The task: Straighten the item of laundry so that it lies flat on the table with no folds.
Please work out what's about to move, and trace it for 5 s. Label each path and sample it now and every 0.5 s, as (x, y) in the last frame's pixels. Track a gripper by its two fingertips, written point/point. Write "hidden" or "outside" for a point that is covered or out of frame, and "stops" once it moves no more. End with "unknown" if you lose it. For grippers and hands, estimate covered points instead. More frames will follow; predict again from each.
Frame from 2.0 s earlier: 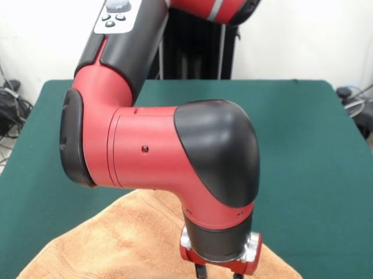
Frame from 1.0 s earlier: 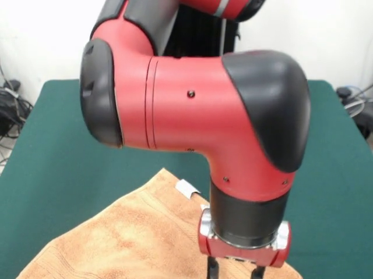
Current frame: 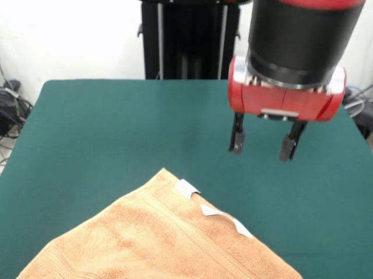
robot gripper: (236, 153)/(286, 160) (228, 144)/(279, 151) (208, 171)/(262, 180) (188, 212)/(242, 221) (177, 243)/(228, 255) (168, 259)/(216, 272) (162, 258)/(209, 269) (153, 261)/(199, 266) (149, 271)/(193, 276) (146, 278)/(189, 278) (146, 278)/(186, 278)

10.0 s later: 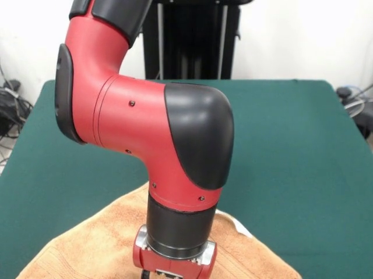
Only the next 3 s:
orange towel: (160, 245) (160, 245) (160, 245) (161, 244) (156, 241) (145, 235) (139, 230)
robot gripper: (146, 278)/(185, 278) (146, 278)/(185, 278) (150, 278)/(188, 278) (158, 278)/(196, 278) (146, 265)/(181, 275) (127, 239)/(160, 252) (119, 210)/(148, 223)

